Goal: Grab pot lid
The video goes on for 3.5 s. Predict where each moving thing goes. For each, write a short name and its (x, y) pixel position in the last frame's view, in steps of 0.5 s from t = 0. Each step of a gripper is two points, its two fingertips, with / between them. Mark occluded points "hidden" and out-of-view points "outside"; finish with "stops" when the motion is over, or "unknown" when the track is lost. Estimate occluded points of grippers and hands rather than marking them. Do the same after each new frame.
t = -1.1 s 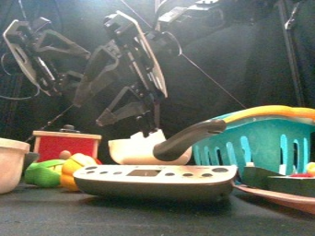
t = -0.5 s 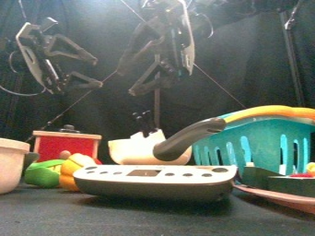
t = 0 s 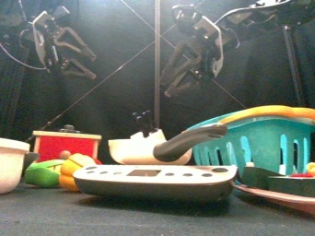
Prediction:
left gripper: (94, 58)/(94, 77) (79, 99)/(76, 108) (74, 112)/(69, 118) (74, 118)/(68, 124) (75, 123)/(69, 128) (73, 125)/(67, 130) stops
right gripper: (163, 85)/(167, 95) (178, 93)/(181, 102) (180, 93)/(183, 103) (178, 93)/(181, 103) (176, 94)/(179, 104) (176, 95)/(179, 105) stops

